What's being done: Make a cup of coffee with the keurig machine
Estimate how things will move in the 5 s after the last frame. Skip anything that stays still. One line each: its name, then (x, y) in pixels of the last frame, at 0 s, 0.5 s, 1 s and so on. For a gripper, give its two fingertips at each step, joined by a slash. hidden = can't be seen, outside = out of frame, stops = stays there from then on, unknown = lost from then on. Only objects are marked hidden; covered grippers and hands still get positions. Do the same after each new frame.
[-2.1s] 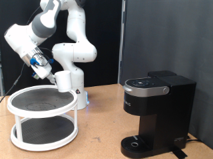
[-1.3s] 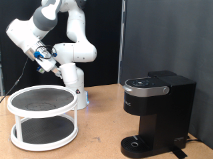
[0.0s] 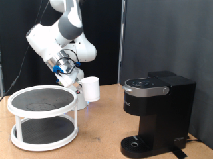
white mug: (90, 89) (95, 95) (102, 106) (106, 117) (111, 125) (119, 128) (125, 129) (128, 131) (130, 132) (130, 136) (130, 137)
gripper: (80, 88)/(80, 88) (84, 92)/(84, 92) (92, 102)/(92, 102) (96, 113)/(96, 113) (100, 122)/(100, 122) (110, 125)/(110, 125) (115, 126)/(115, 126) (118, 127)/(118, 127) (119, 129)/(119, 129) (119, 129)/(120, 130) (119, 126)/(120, 133)

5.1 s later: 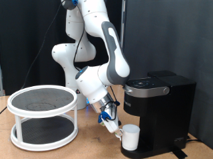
gripper: (120, 125)/(120, 133) (117, 123)/(119, 132) (113, 121)/(116, 129) (112, 120)/(114, 128) (109, 122)/(111, 131) (111, 125)/(113, 134) (115, 124)/(118, 133) (118, 124)/(121, 133) (119, 126)/(122, 133) (121, 125)/(123, 133) (124, 124)/(125, 132)

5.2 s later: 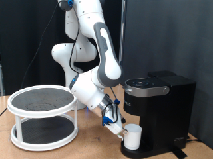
gripper: (124, 123)/(126, 132) (124, 121)/(126, 131) (113, 128)/(111, 137) (114, 124)/(114, 132) (119, 109)/(118, 117) (116, 98)/(116, 106) (111, 91)/(114, 99) (115, 77)/(116, 82) (117, 58)/(120, 62) (119, 49)/(122, 52) (121, 49)/(126, 48)

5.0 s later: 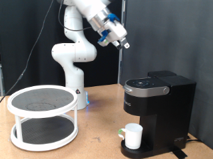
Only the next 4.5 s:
gripper: (121, 49)/(126, 48) (122, 48)/(130, 47) (124, 46)/(136, 45) (131, 50)/(144, 50) (132, 61)/(145, 63) (135, 70)/(141, 71) (139, 78)/(139, 78) (140, 83)/(140, 83) (141, 81)/(141, 81) (141, 82)/(141, 82)

